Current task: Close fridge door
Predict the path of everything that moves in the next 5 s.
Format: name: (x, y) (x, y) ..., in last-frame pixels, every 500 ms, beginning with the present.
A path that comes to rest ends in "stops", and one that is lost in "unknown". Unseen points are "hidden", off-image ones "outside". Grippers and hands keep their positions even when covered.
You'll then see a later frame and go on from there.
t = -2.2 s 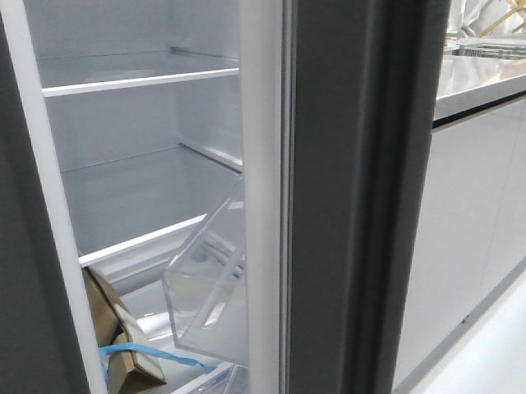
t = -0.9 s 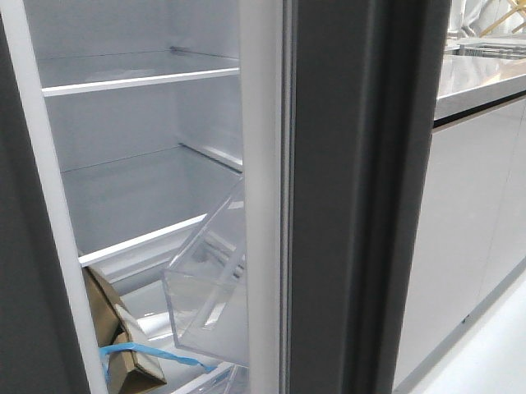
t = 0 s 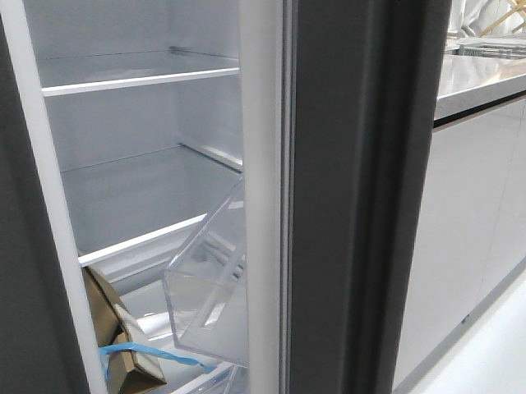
dark gray fridge door: (324, 198) (324, 198) (306, 198) (288, 198) (261, 196) (235, 194) (213, 192) stops

